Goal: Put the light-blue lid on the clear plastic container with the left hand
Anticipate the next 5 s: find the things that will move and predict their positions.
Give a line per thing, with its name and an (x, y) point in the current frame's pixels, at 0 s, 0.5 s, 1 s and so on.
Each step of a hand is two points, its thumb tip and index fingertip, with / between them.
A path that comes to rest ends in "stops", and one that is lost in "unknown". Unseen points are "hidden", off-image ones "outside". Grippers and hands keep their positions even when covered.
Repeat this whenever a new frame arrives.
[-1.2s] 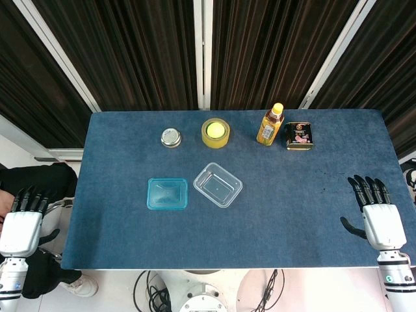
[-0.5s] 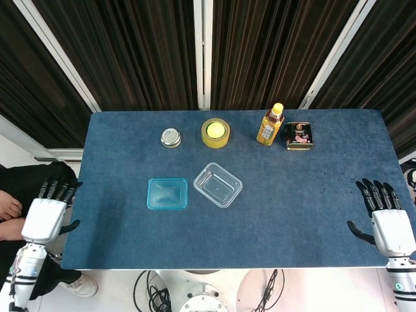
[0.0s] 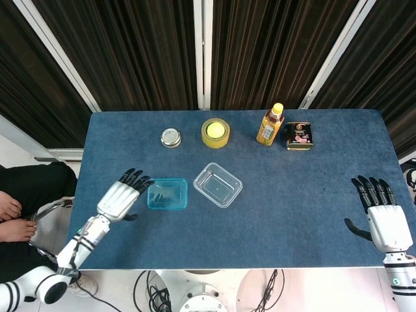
light-blue lid: (167, 194) (167, 194) (167, 192) (167, 187) (167, 186) (167, 186) (167, 184) (175, 177) (205, 178) (218, 182) (218, 185)
left robot hand: (137, 216)/(154, 182) (158, 213)/(177, 180) (157, 208)/(175, 176) (156, 200)/(173, 166) (158, 199)/(175, 165) (159, 201)/(176, 167) (158, 199)/(176, 167) (165, 193)/(185, 160) (192, 191)/(217, 161) (205, 194)/(231, 165) (208, 196)/(232, 169)
right robot hand: (345, 219)/(352, 179) (345, 219)/(353, 179) (346, 219)/(354, 180) (346, 220)/(355, 180) (347, 221)/(356, 181) (349, 221)/(358, 182) (350, 222)/(360, 183) (350, 221)/(361, 182) (352, 223)/(363, 183) stops
human hand on the left: (21, 205)/(20, 213) (19, 205)/(18, 213) (16, 206)/(14, 213) (16, 208)/(15, 214) (17, 207)/(16, 214) (17, 207)/(17, 214) (15, 209)/(13, 215) (16, 207)/(17, 215) (22, 210)/(21, 219) (27, 216)/(22, 228) (28, 218)/(21, 232)
human hand on the right: (34, 222)/(36, 228) (33, 221)/(36, 227) (33, 220)/(36, 226) (34, 220)/(36, 225) (33, 220)/(36, 224) (29, 220)/(34, 223) (27, 220)/(33, 223) (30, 218)/(37, 220) outside (13, 228)/(31, 228) (24, 222)/(35, 223)

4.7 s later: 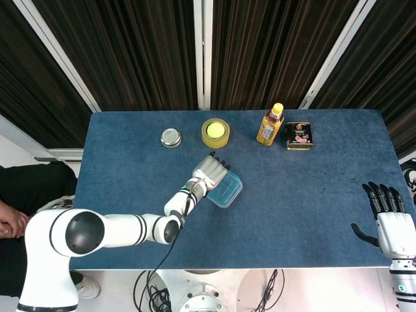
left robot hand: (207, 195)/(230, 167) (209, 196)/(233, 170) (209, 197)/(233, 171) (209, 197)/(233, 171) (208, 198)/(233, 170) (192, 203)/(214, 175) (187, 210)/(209, 182) (187, 212)/(209, 185) (195, 207)/(218, 180) (200, 203)/(222, 175) (199, 203)/(220, 174)
right robot hand: (352, 224)/(363, 185) (355, 226)/(366, 187) (356, 227)/(367, 187) (356, 227)/(369, 187) (357, 227)/(370, 188) (355, 227)/(368, 187) (354, 227)/(367, 187) (353, 227)/(366, 187) (353, 227)/(366, 188) (355, 228)/(369, 189) (357, 228)/(371, 188)
human hand on the left: (29, 218)/(23, 233) (27, 218)/(19, 231) (27, 218)/(19, 231) (27, 217)/(19, 231) (27, 218)/(19, 231) (16, 213)/(13, 221) (22, 214)/(16, 223) (25, 215)/(18, 225) (25, 216)/(19, 227) stops
human hand on the right: (13, 228)/(31, 228) (31, 218)/(37, 220) (31, 217)/(38, 218) (31, 216)/(39, 218) (31, 217)/(38, 218) outside outside outside outside (31, 217)/(38, 218) (28, 217)/(35, 218)

